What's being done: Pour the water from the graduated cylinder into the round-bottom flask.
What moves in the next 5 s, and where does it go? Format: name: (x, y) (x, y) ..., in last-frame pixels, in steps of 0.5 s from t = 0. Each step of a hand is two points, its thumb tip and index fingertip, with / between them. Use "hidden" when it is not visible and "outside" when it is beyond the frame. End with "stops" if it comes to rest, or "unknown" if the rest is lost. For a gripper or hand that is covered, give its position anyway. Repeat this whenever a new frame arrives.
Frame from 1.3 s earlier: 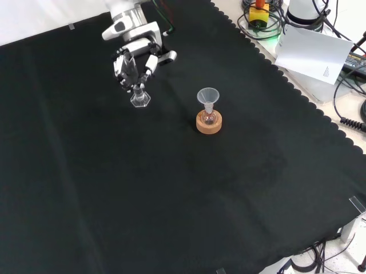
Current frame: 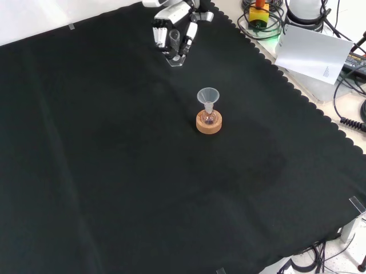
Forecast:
clear graduated cylinder: (175, 47) (188, 51) (195, 56) (199, 60) (199, 60) (198, 55) (199, 60) stops
white five-fingered robot hand: (184, 53)/(167, 51) (197, 60)/(184, 60) (208, 64)/(193, 69) (213, 69)/(197, 75) (213, 68)/(197, 75) (212, 61)/(195, 69) (212, 68)/(195, 75) stops

